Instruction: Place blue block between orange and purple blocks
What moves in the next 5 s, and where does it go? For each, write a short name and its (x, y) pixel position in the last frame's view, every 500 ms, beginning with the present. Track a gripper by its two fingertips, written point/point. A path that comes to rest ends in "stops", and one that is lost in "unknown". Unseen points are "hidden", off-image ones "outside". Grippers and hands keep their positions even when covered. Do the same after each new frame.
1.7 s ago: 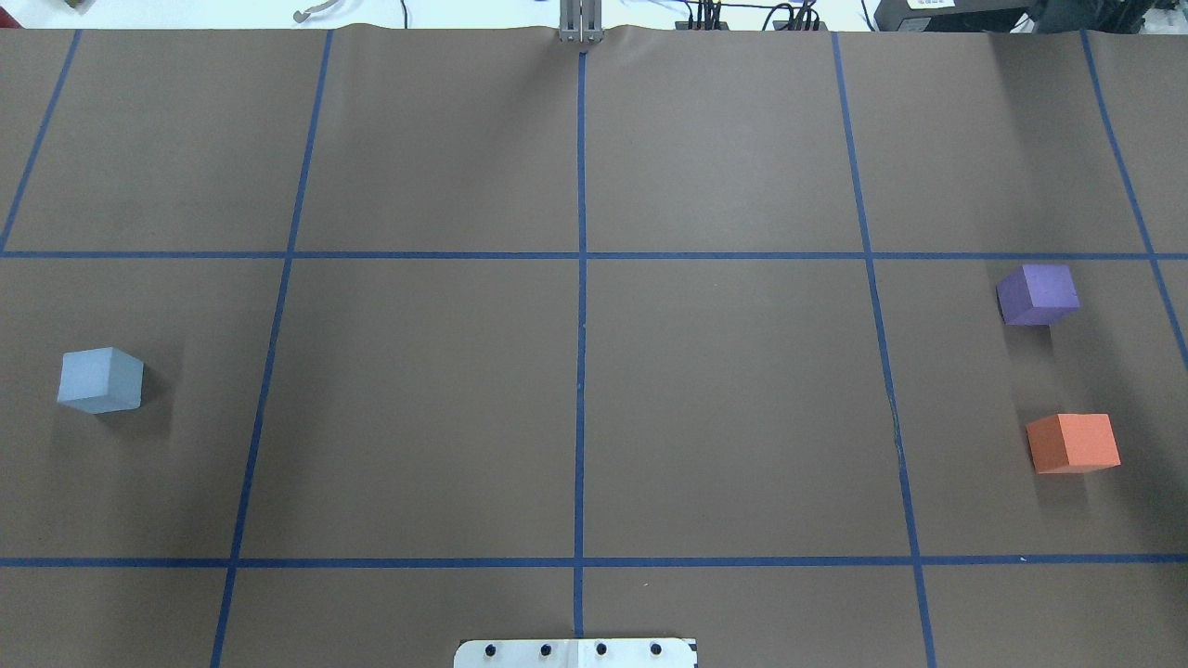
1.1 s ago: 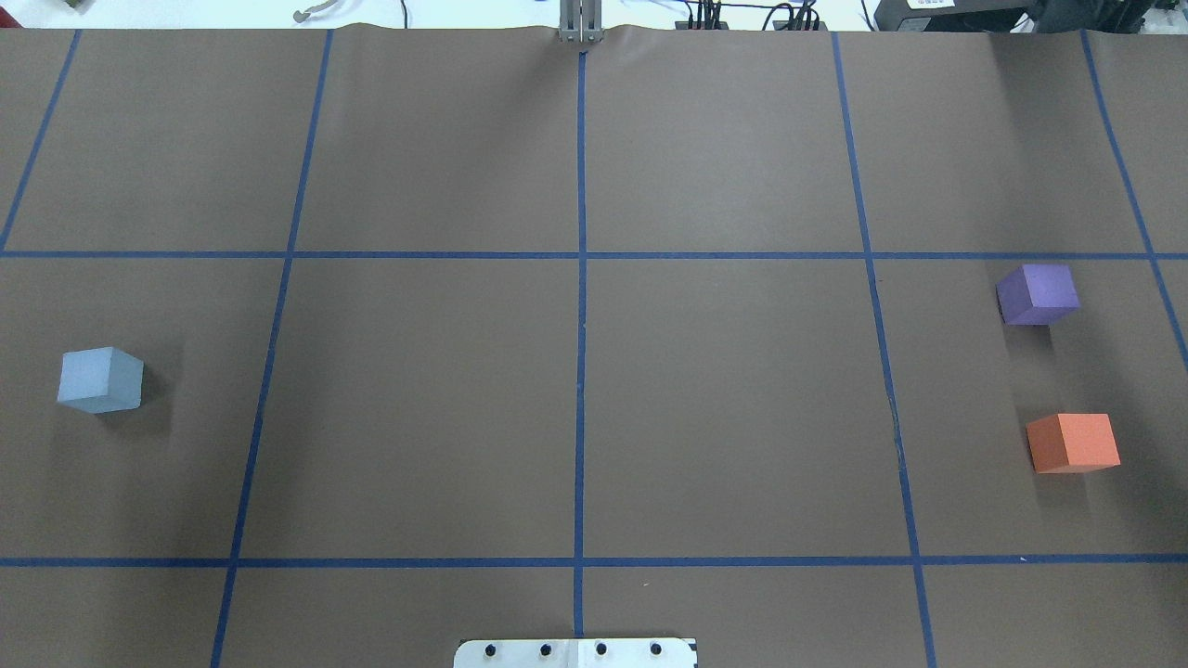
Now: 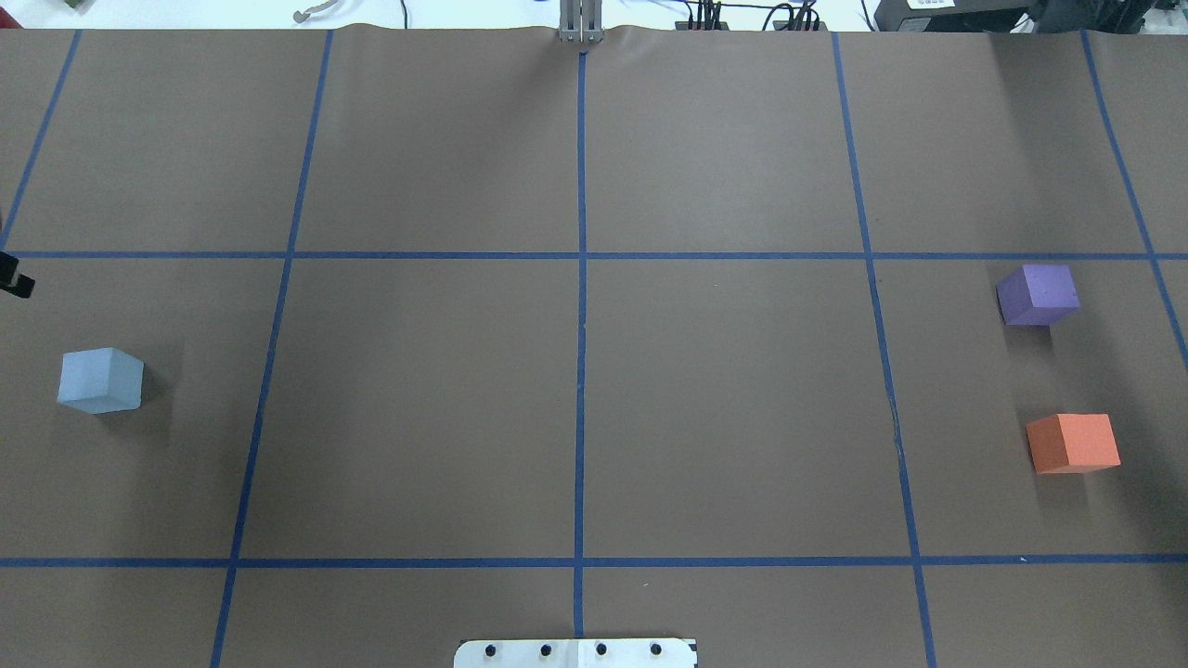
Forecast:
light blue block: (100, 379) (100, 379) (100, 379) (100, 379) (100, 379) (110, 376) (225, 343) (409, 309) (600, 318) (699, 342) (730, 364)
robot's left gripper: outside/(24, 291) (42, 342)/(117, 338) (56, 361)/(129, 357) (66, 377)/(139, 373) (68, 385)/(139, 381) (94, 390)/(138, 388) (177, 338)/(219, 338) (410, 322)/(450, 322) (589, 315)/(631, 317) (683, 354)/(725, 357) (700, 367)/(758, 370)
robot's right gripper: outside outside outside outside outside outside outside (1177, 247)/outside (1173, 244)/outside (1167, 243)/outside (1162, 243)/outside

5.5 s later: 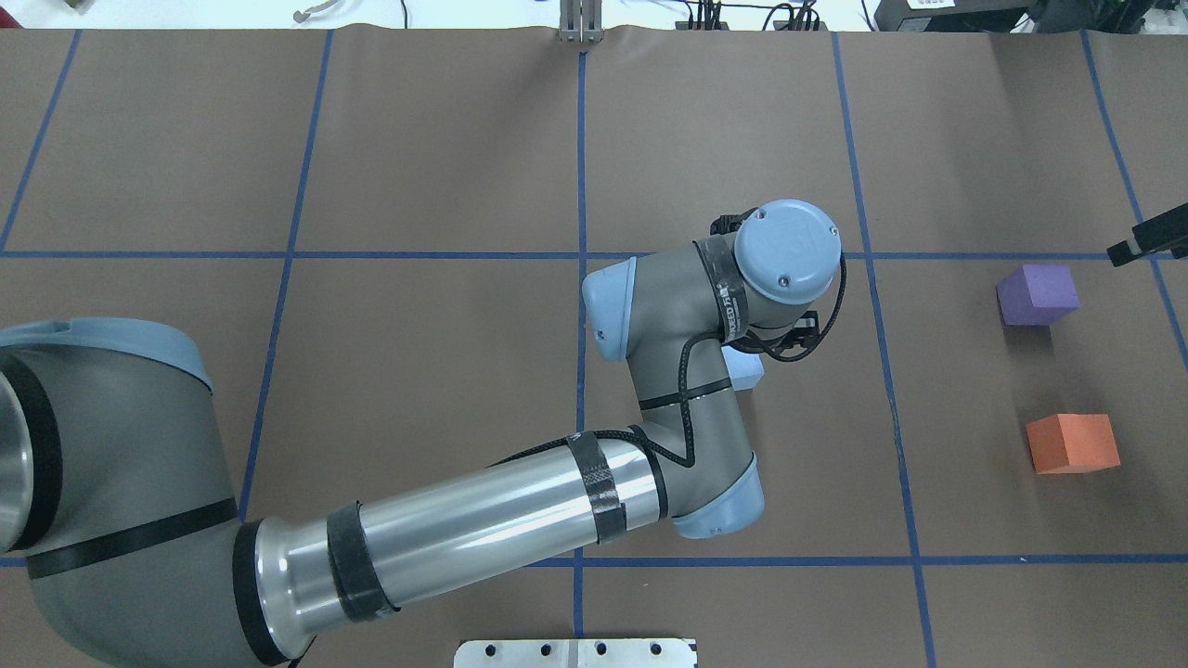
light blue block: (730, 360) (730, 360) (730, 360) (730, 360) (730, 360) (730, 360) (730, 360) (730, 360) (730, 358) (768, 353) (887, 348)
robot's left gripper: (702, 347)/(772, 349) (663, 302)/(742, 298) (472, 309)/(550, 306) (397, 326)/(473, 325) (389, 334)/(466, 333) stops
robot's right gripper: (1113, 256)/(1170, 248) (977, 261)/(1038, 262) (815, 297)/(879, 301) (723, 334)/(787, 336) (698, 358)/(763, 357) (704, 359)/(768, 357) (702, 367)/(765, 363) (696, 368)/(756, 364) (694, 366)/(748, 361) (734, 346)/(774, 345) (941, 323)/(984, 325)

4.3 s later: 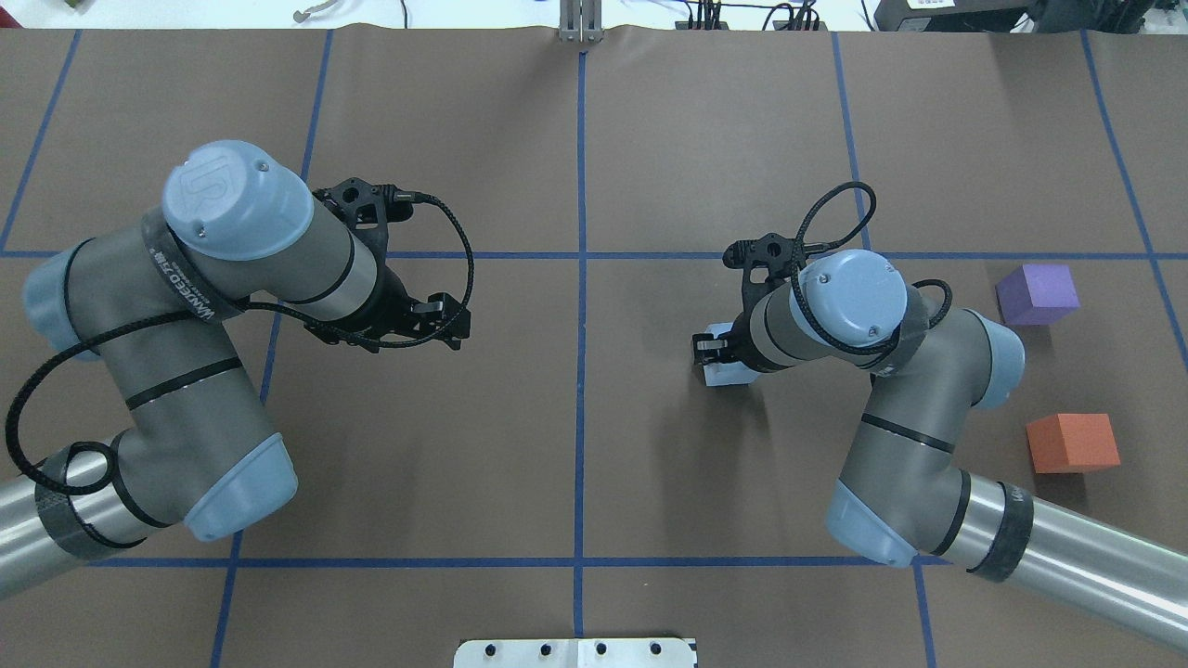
light blue block: (730, 354) (848, 350) (966, 345) (1084, 340) (1084, 343) (1074, 347) (1066, 356) (1059, 361) (1055, 360) (1052, 358) (1044, 354)
robot's right gripper: (710, 356)/(750, 353) (858, 318)/(900, 321) (1053, 342)/(1098, 340) (1063, 338)/(1107, 338) (1057, 337)/(1100, 337) (1046, 350)/(1089, 349) (1040, 362)/(1082, 361) (1024, 364)/(1067, 364) (1019, 367)/(1062, 368) (1016, 362)/(1055, 366) (1000, 350)/(1056, 357)

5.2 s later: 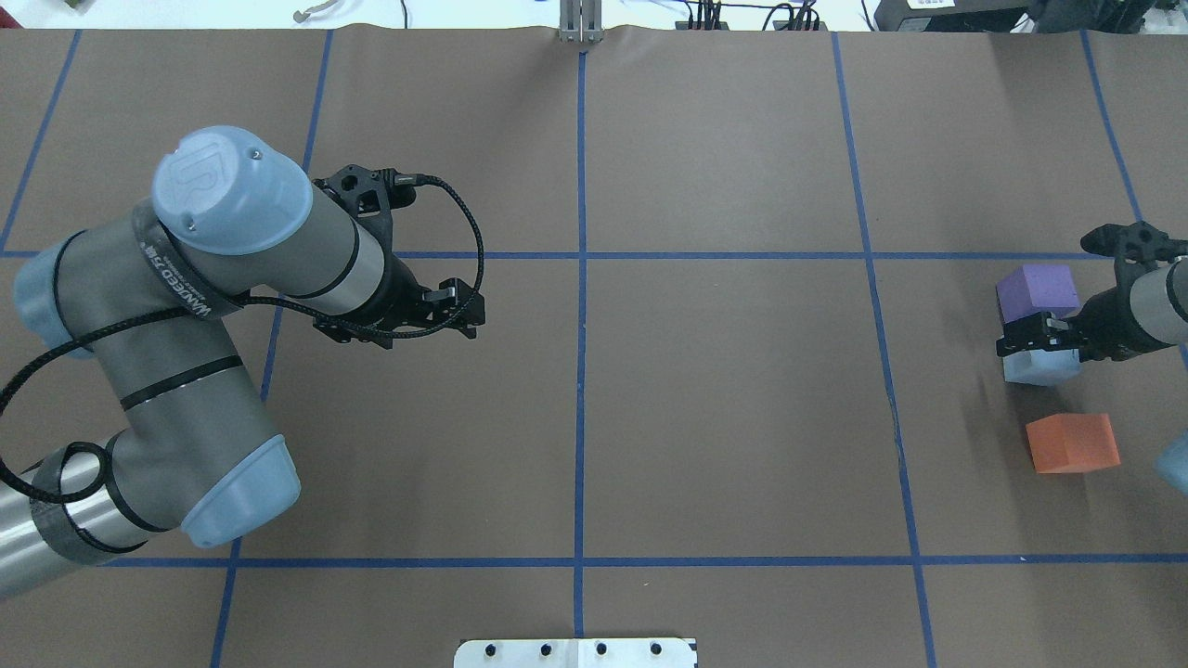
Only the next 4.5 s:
robot's left gripper: (394, 339)/(470, 330) (386, 337)/(463, 328) (292, 296)/(376, 299) (62, 213)/(145, 234) outside outside outside outside outside outside
robot's right gripper: (1001, 349)/(1064, 356) (1032, 343)/(1096, 351) (1114, 302)/(1182, 305) outside outside outside outside outside outside outside

